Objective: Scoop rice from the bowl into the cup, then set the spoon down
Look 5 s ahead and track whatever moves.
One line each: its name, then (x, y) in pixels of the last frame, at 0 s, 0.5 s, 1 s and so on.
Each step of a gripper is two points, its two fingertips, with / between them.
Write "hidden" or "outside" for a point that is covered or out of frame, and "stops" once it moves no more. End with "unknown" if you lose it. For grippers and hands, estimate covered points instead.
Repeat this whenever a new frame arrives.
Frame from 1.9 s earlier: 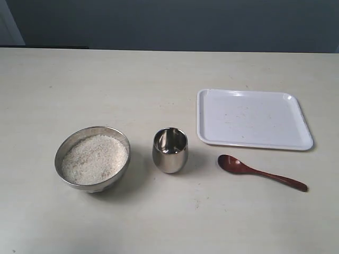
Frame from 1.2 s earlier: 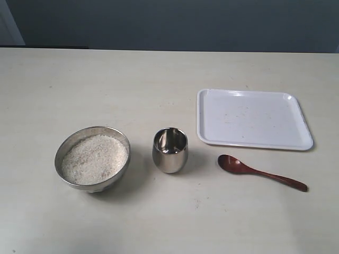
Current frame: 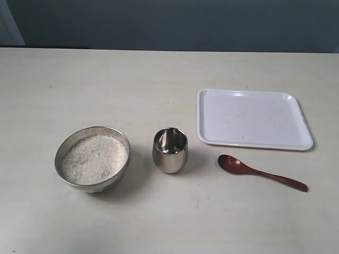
dark red wooden spoon: (261, 173) (261, 173) (261, 173) (261, 173) (261, 173) (261, 173) (261, 173) (262, 169) (263, 166) (259, 147) (207, 122)
robot's right gripper: outside (306, 166)/(306, 166) (313, 169)/(313, 169) (294, 162)/(294, 162) (291, 181)/(302, 165) (288, 188)/(296, 172) (284, 193)/(291, 177) (283, 191)/(287, 184) (284, 192)/(288, 186) (278, 182)/(281, 175) (240, 117)/(241, 107)

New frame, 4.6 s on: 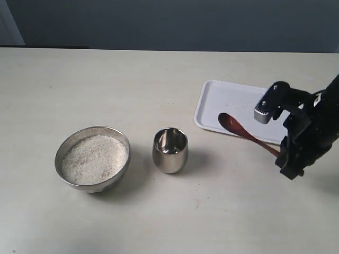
dark red wooden spoon: (258, 142) (194, 116) (143, 116) (127, 121) (116, 125) (114, 130) (112, 137) (112, 144) (115, 146) (113, 132) (120, 147)
robot's right gripper: (278, 172)/(282, 165) (228, 120)/(227, 109) (171, 99)/(168, 89) (152, 101)/(146, 93) (140, 108)/(133, 101) (135, 112)/(128, 105) (135, 115)/(128, 109) (133, 128)/(126, 121) (141, 134)/(135, 127) (142, 118)/(137, 109) (150, 134)/(146, 125)

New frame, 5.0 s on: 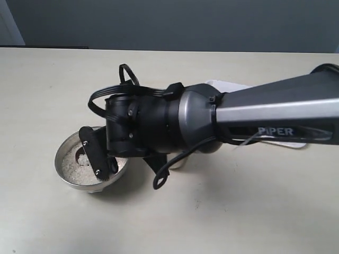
dark red wooden spoon: (120, 147) (139, 129) (179, 95) (200, 109) (212, 115) (211, 111) (211, 110) (211, 110) (213, 110) (211, 108) (210, 105)
robot's right gripper: (150, 134)/(146, 125) (167, 123)/(164, 113) (206, 102)/(206, 92) (240, 133)/(239, 123) (239, 121)/(238, 110) (240, 113)/(239, 103) (246, 114)/(246, 104) (238, 116)/(238, 106) (241, 117)/(240, 107) (237, 111)/(237, 101) (235, 106)/(234, 97)

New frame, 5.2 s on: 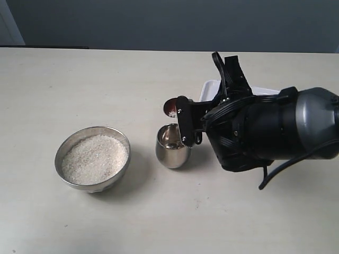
dark red wooden spoon: (210, 104) (207, 118) (211, 108) (228, 102) (245, 95) (259, 91) (260, 99) (254, 110) (253, 113) stops
robot's right gripper: (236, 104)/(235, 94) (234, 116)/(233, 107) (237, 103)/(235, 94) (229, 109)/(227, 99) (240, 111)/(239, 101) (287, 110)/(292, 101) (284, 119)/(287, 111) (277, 116)/(284, 105) (305, 99)/(306, 99) outside outside

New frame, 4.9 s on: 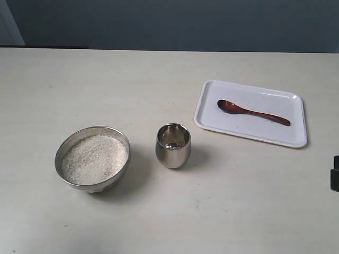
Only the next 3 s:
robot's right gripper: (338, 165)/(338, 165) outside outside outside stops

